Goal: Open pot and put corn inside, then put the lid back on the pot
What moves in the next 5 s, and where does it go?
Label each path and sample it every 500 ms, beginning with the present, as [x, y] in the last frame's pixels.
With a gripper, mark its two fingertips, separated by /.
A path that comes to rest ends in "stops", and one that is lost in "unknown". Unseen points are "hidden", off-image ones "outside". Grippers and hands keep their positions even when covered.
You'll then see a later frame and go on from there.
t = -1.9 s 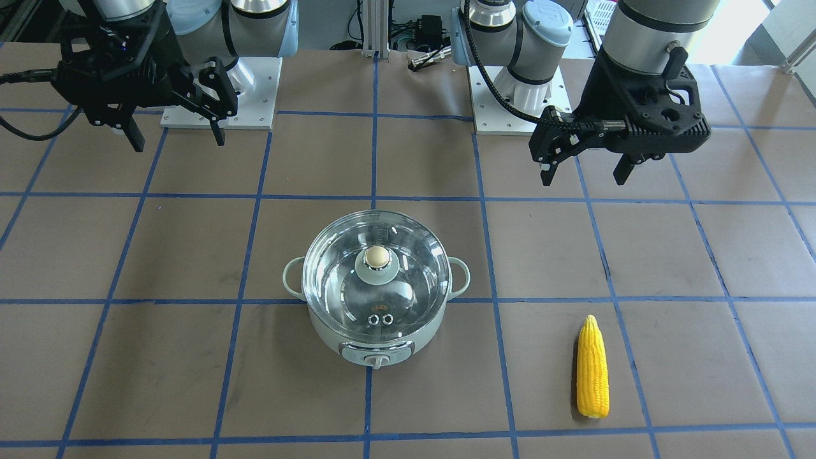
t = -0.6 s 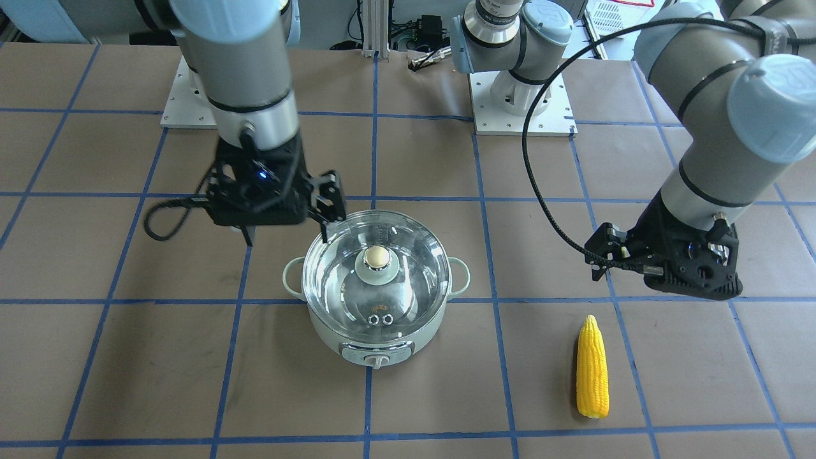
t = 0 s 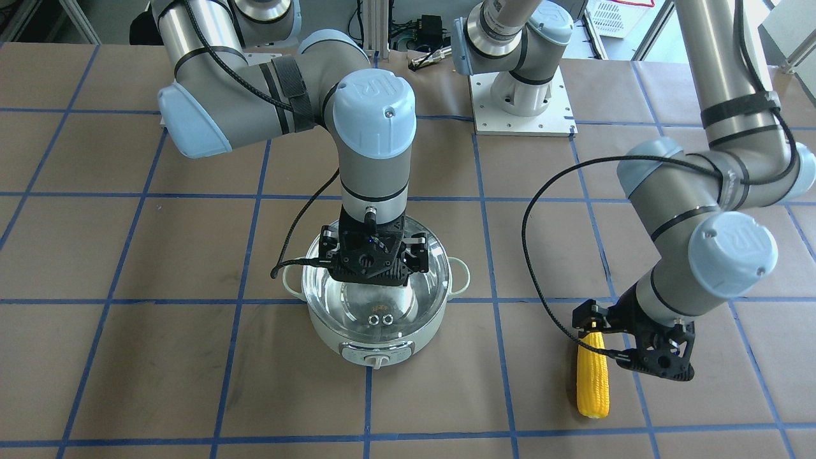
glass pot lid: [376, 270] [376, 270] [376, 270] [351, 263] [273, 242] [195, 221] [144, 208] [131, 204] [118, 201] [120, 201] [128, 202]
yellow corn cob: [592, 368] [592, 368] [592, 368] [591, 364] [591, 349] [591, 335] [558, 320] [479, 304] [399, 287] [378, 285] [377, 288]
robot's left gripper: [642, 339]/[588, 329] [631, 363]/[581, 349] [625, 364]/[578, 350] [620, 363]/[579, 352] [611, 360]/[585, 354] [619, 334]/[602, 333] [559, 303]/[540, 305] [448, 280]/[428, 280] [397, 268]/[378, 267] [388, 274]/[370, 273] [411, 269]/[359, 266]
robot's right gripper: [402, 285]/[345, 279] [407, 280]/[352, 274] [401, 276]/[353, 271] [391, 275]/[362, 273] [349, 256]/[317, 255] [215, 224]/[178, 224] [143, 196]/[104, 198] [126, 194]/[86, 197] stops

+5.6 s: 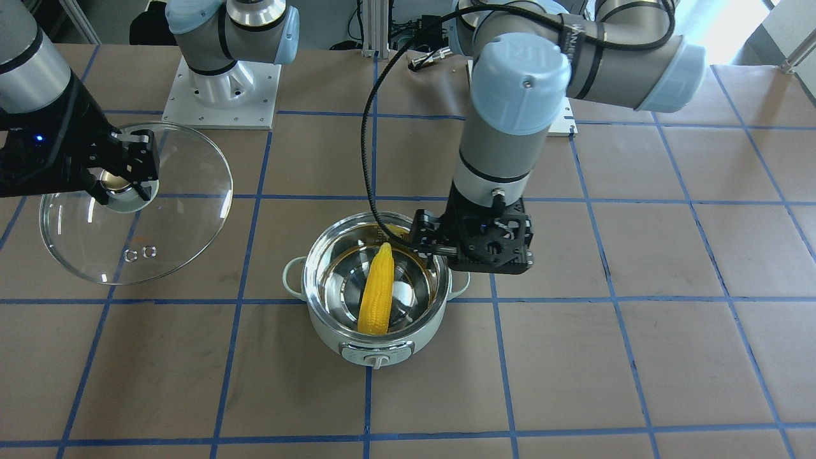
glass pot lid: [136, 203] [247, 230] [358, 256] [380, 266] [380, 268] stops
robot's left gripper: [492, 264]/[432, 262] [599, 243]/[534, 241] [643, 211]/[576, 211] [647, 203]/[580, 204] [642, 199]/[576, 199] [642, 194]/[575, 195] stops
robot's right gripper: [145, 196]/[106, 199] [257, 225]/[221, 226] [384, 255]/[353, 255] [400, 269]/[370, 269] [397, 271]/[368, 271] [397, 273]/[368, 273] [395, 275]/[366, 275] [391, 276]/[362, 275] [389, 276]/[361, 276] [391, 276]/[359, 276] [363, 274]/[305, 277]

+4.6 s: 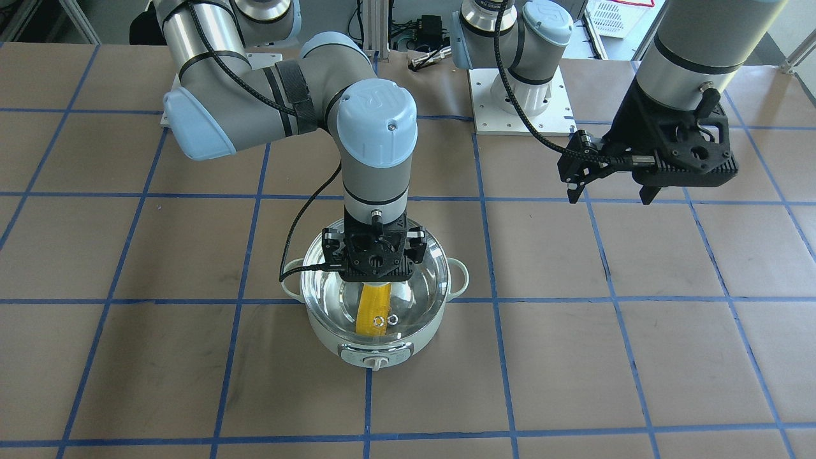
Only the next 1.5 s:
robot's left gripper: [642, 194]/[576, 195] [640, 184]/[574, 185] [637, 176]/[570, 177] [630, 176]/[564, 176]
robot's right gripper: [393, 276]/[353, 276] [339, 268]/[277, 272] [231, 190]/[153, 196] [218, 165]/[140, 170]

